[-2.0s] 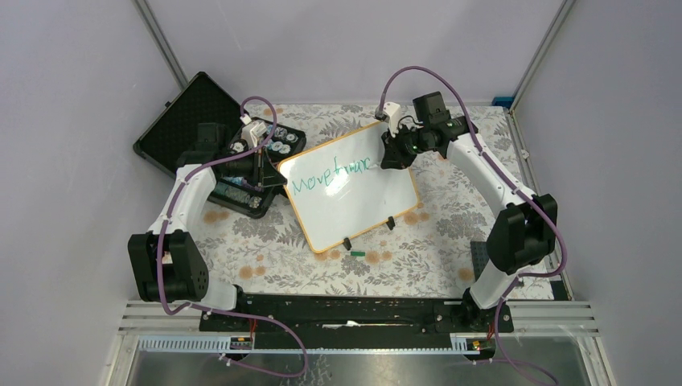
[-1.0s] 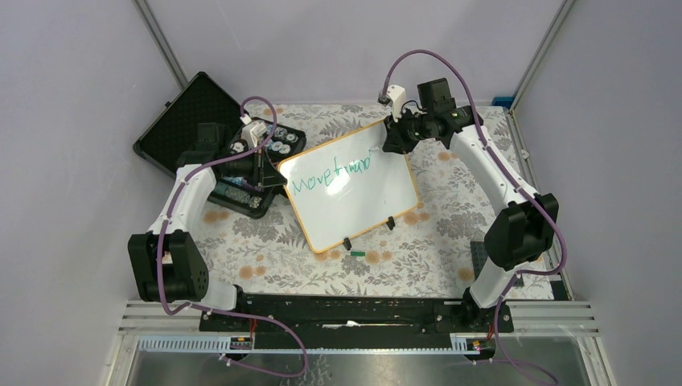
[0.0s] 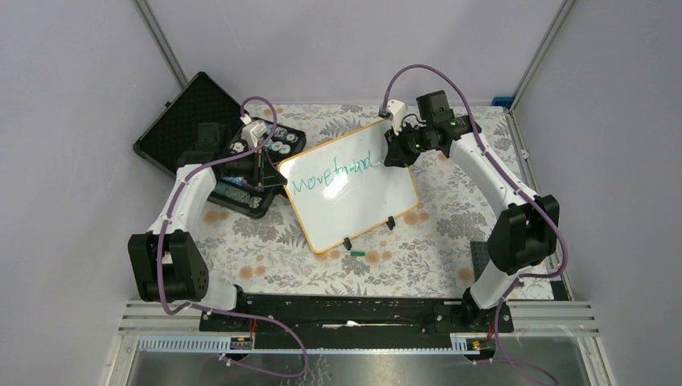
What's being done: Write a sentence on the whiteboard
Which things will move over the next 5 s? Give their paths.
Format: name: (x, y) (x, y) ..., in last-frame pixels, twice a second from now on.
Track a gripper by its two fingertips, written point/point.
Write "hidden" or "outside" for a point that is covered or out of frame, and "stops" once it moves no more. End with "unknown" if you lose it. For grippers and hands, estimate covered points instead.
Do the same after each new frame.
green whiteboard marker: (384, 164) (385, 169) (380, 178) (364, 190) (346, 200) (342, 205) (340, 203) (339, 202) (342, 210) (345, 219) (344, 215)
robot's right gripper: (386, 163)/(388, 161) (388, 168)/(389, 166) (384, 176)/(385, 174) (368, 190)/(369, 188) (343, 206)/(343, 203) (345, 204)/(346, 202) (342, 199)/(343, 197) (342, 200)/(343, 197) (344, 207)/(345, 205) (347, 219)/(348, 217) (346, 214)/(347, 211)

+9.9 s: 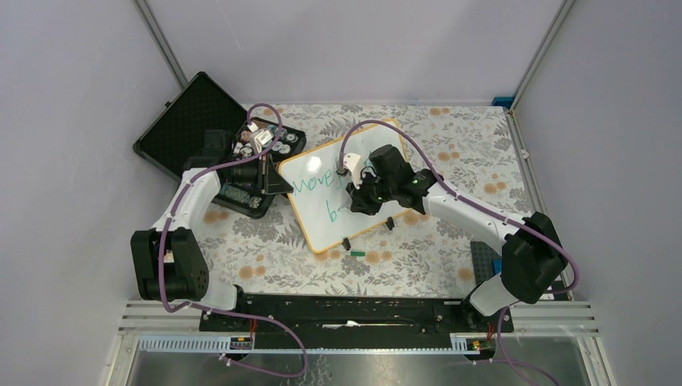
robot's right gripper: (352, 208)/(353, 206) (352, 211)/(353, 209) (356, 213)/(357, 211) (356, 209)/(357, 207) (354, 205)/(355, 203) (353, 210)/(354, 208) (361, 200)/(362, 198) (358, 196)/(359, 194) (358, 197)/(359, 195) (360, 210)/(361, 208) (364, 208)/(365, 206)

